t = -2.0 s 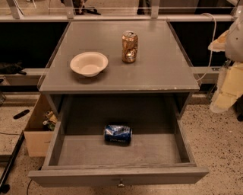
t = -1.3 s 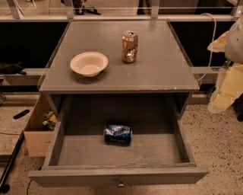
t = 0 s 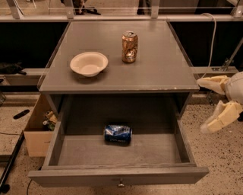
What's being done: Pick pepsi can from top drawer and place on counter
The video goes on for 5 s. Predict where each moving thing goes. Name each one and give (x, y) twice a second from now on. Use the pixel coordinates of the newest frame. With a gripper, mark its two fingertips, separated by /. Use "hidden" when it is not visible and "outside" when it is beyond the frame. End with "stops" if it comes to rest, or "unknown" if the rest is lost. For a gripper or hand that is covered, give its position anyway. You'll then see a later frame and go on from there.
robot gripper: (204, 130)/(198, 82) (196, 135)/(195, 86) (176, 147)/(186, 100) (163, 155)/(176, 109) (150, 161)/(162, 116) (142, 162)/(153, 118) (139, 157)/(151, 115) (134, 155)/(148, 117) (127, 150)/(143, 116) (122, 147)/(138, 114) (117, 150)/(133, 117)

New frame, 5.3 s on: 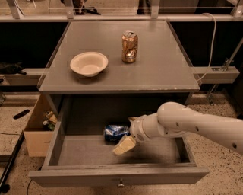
blue pepsi can: (118, 134) (118, 134) (117, 134) (115, 135) (114, 135) (118, 133) (126, 132) (135, 131) (141, 120) (145, 104) (150, 89)
robot gripper: (115, 152)/(129, 119) (114, 151)/(127, 121) (113, 150)/(125, 123) (113, 144)/(122, 127) (113, 142)/(121, 128) (117, 141)/(124, 127) (126, 141)/(132, 125) (136, 141)/(142, 122) (142, 131)/(149, 111) (146, 116)/(153, 94) (150, 100)/(158, 78)

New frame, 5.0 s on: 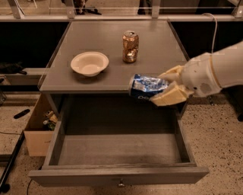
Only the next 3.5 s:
blue pepsi can: (150, 89) (144, 73) (140, 60) (139, 60) (142, 66) (140, 68) stops
robot gripper: (150, 100)/(158, 78) (146, 82)/(152, 63) (141, 68)/(147, 53) (140, 67)/(146, 52) (143, 72)/(148, 58) (141, 75)/(147, 60) stops

